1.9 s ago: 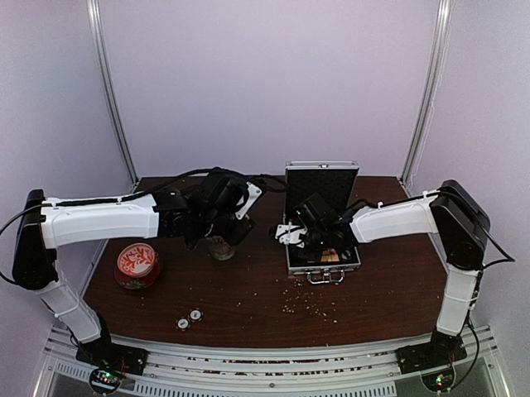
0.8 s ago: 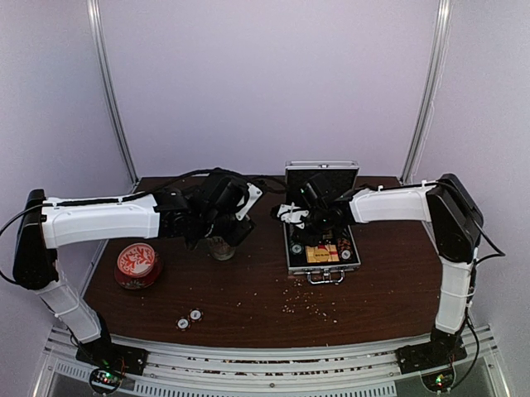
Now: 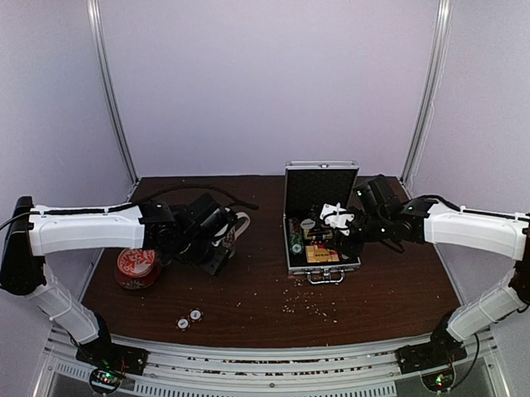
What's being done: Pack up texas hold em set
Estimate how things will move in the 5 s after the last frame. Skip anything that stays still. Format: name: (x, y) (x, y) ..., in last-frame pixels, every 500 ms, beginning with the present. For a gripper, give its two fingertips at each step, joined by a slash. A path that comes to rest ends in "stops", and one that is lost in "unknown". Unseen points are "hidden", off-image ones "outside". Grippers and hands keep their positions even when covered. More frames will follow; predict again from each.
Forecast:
black and white poker chip: (195, 315) (195, 315) hidden hidden hidden hidden hidden (300, 305) stops
robot's left gripper: (211, 254)/(226, 263) (190, 299)/(208, 310) (190, 312)/(205, 322) (208, 313)/(219, 321) (288, 301)/(297, 309) (296, 300)/(306, 311) (290, 280)/(302, 295) (217, 200)/(235, 214) (198, 185)/(218, 196) (201, 187)/(220, 199) (203, 189)/(222, 200)
robot's right gripper: (325, 246)/(331, 228) (327, 253)/(333, 235) (327, 256)/(332, 238) (327, 258)/(332, 241) (346, 233)/(355, 218) (346, 232)/(354, 217) (341, 229)/(349, 212) (322, 285)/(321, 265) (311, 303)/(305, 285) (307, 313)/(300, 296) (303, 313)/(297, 299)

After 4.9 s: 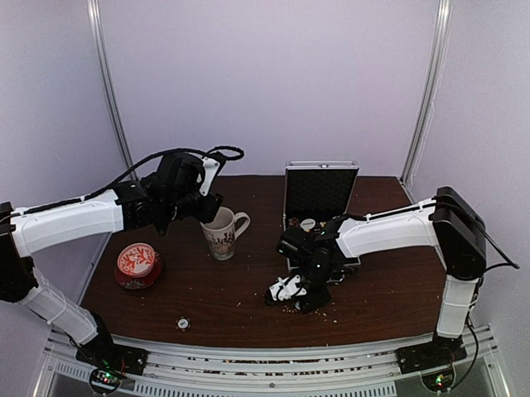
black and white poker chip: (300, 305) hidden hidden (345, 254) hidden hidden hidden hidden hidden hidden (345, 254)
robot's left gripper: (202, 189)/(222, 200) (204, 190)/(223, 202) (204, 190)/(223, 202) (204, 191)/(223, 203) (206, 192)/(224, 204) (206, 192)/(224, 204) (206, 192)/(225, 204) (208, 194)/(226, 206) (208, 194)/(227, 206) (210, 195)/(228, 208) (196, 247)/(211, 254)
robot's right gripper: (303, 313)/(297, 298) (302, 313)/(298, 301) (319, 271)/(318, 259) (342, 253)/(346, 241) (345, 252)/(349, 240) (344, 254)/(348, 242) (344, 255)/(348, 240) (344, 259)/(350, 240) (345, 254)/(352, 237) (344, 256)/(350, 238) (336, 251)/(342, 232)

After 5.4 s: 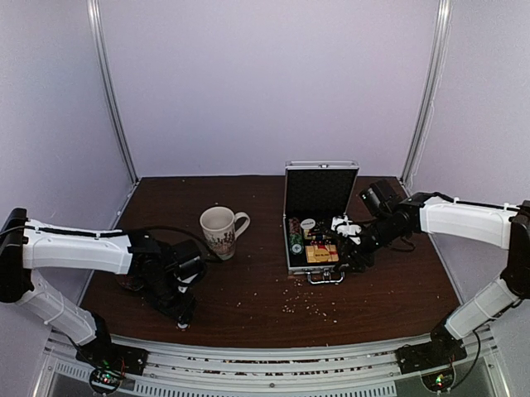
black and white poker chip: (183, 323) hidden hidden hidden hidden (306, 307) (306, 307) (306, 307) (306, 307) (306, 307) hidden
robot's left gripper: (172, 312)/(190, 321) (178, 321)/(195, 329) (184, 323)/(198, 331) (242, 312)/(253, 321) (303, 301)/(314, 311) (301, 277)/(316, 293) (261, 245)/(270, 262) (227, 212)/(240, 228) (227, 212)/(240, 228) (228, 216)/(240, 231) (228, 217)/(241, 233)
robot's right gripper: (335, 270)/(338, 251) (334, 270)/(337, 251) (334, 272)/(336, 254) (336, 267)/(340, 250) (353, 237)/(362, 222) (351, 240)/(359, 224) (333, 280)/(333, 260) (317, 305)/(313, 285) (314, 315)/(307, 296) (310, 315)/(304, 299) (307, 314)/(302, 302)

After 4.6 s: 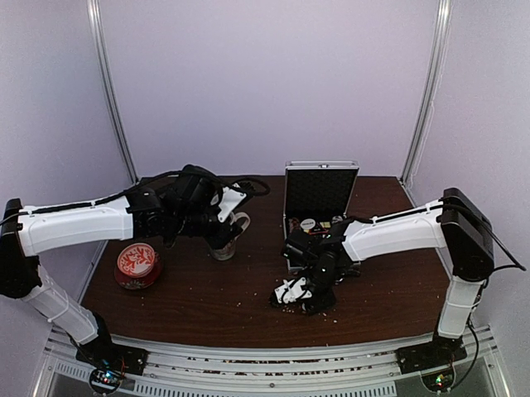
black and white poker chip: (306, 307) hidden hidden hidden hidden hidden hidden hidden hidden (346, 256) (346, 256)
robot's left gripper: (228, 216)/(240, 231) (228, 217)/(240, 233) (228, 217)/(240, 233) (227, 219)/(240, 235) (227, 220)/(239, 235) (228, 221)/(240, 237) (228, 222)/(240, 238) (228, 223)/(240, 239) (228, 224)/(240, 240) (228, 224)/(240, 239) (235, 191)/(253, 203)
robot's right gripper: (309, 315)/(303, 299) (307, 314)/(303, 302) (318, 294)/(315, 282) (337, 259)/(338, 247) (344, 256)/(347, 244) (344, 254)/(347, 242) (344, 256)/(348, 241) (346, 259)/(350, 243) (350, 254)/(353, 237) (352, 255)/(355, 238) (359, 178)/(369, 168)

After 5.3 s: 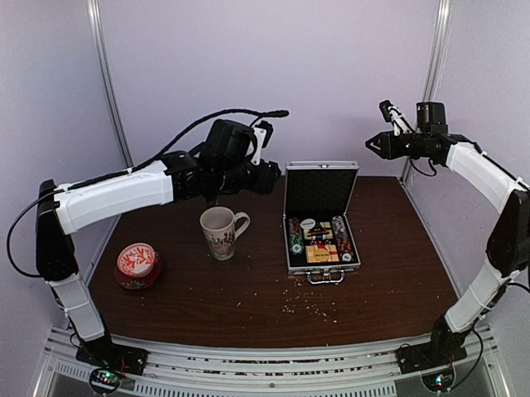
aluminium poker case: (321, 221) (321, 222) (322, 230) (321, 243) (321, 243) (321, 243) (319, 244) (318, 244) (317, 244) (311, 244) (311, 244)
robot's left gripper: (261, 168)/(279, 174) (271, 193)/(290, 201) (243, 216)/(262, 226) (249, 227)/(274, 241) (271, 250)/(294, 263) (266, 249)/(289, 261) (265, 257)/(287, 270) (285, 272)/(305, 286) (286, 272)/(307, 285) (285, 271)/(306, 283) (294, 275)/(314, 285)
robot's right gripper: (367, 144)/(374, 143) (351, 158)/(351, 158) (344, 183)/(344, 183) (357, 217)/(366, 212) (357, 249)/(365, 244) (351, 279)/(355, 272) (343, 292)/(342, 281) (365, 242)/(367, 239) (354, 254)/(355, 252) (351, 258)/(354, 256) (345, 209)/(349, 205)

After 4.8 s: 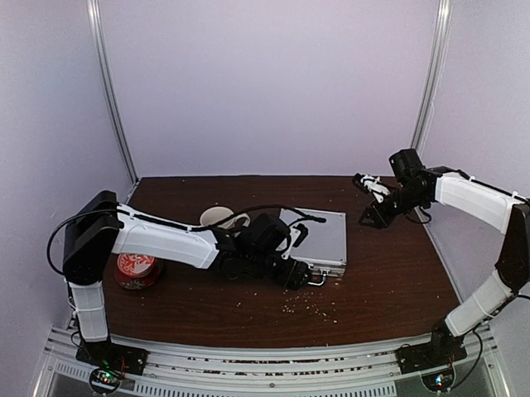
robot's left gripper: (291, 269)/(311, 279) (299, 274)/(318, 282) (299, 278)/(318, 285) (304, 279)/(322, 286) (304, 276)/(321, 283) (307, 257)/(324, 263) (315, 273)/(315, 273) (309, 277)/(309, 277) (307, 279)/(307, 279) (303, 277)/(304, 277) (301, 265)/(302, 265)
robot's right gripper: (359, 222)/(365, 216) (329, 223)/(333, 220) (326, 237)/(329, 233) (327, 238)/(330, 234) (327, 238)/(330, 235) (327, 239)/(330, 235) (327, 239)/(330, 235) (326, 239)/(330, 235) (326, 239)/(329, 235) (325, 239)/(328, 235) (339, 220)/(343, 214)

